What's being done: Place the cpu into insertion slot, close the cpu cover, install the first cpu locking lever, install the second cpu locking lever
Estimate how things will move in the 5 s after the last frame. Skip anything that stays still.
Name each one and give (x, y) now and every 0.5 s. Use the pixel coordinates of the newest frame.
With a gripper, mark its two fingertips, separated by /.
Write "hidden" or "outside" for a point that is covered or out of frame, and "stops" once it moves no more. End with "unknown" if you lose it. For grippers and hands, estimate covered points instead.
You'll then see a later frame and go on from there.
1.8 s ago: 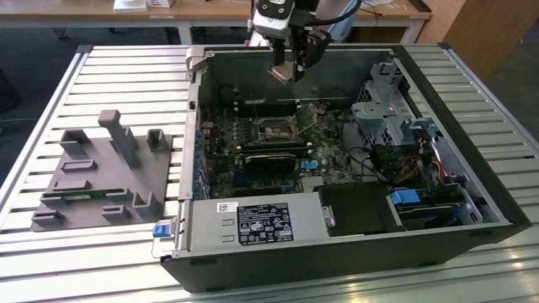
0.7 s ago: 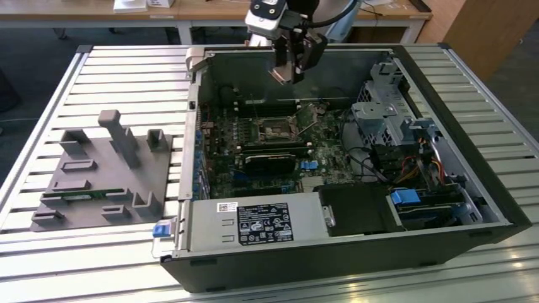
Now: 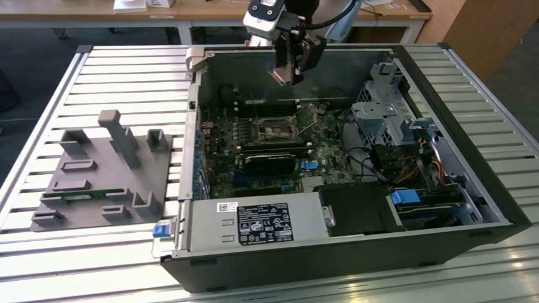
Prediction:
silver cpu chip: (284, 74) (284, 75) (284, 75) (284, 76) (284, 76) (284, 77) (284, 78) (284, 80) (284, 83) (284, 85) (284, 88)
gripper: (294, 90)/(281, 76) (294, 91)/(281, 76) (294, 91)/(281, 77) (294, 91)/(281, 77) (294, 92)/(281, 78) (294, 93)/(282, 79) (293, 94)/(282, 80) (293, 96)/(282, 81) (292, 98)/(283, 83) (292, 101)/(283, 86) (290, 103)/(283, 88)

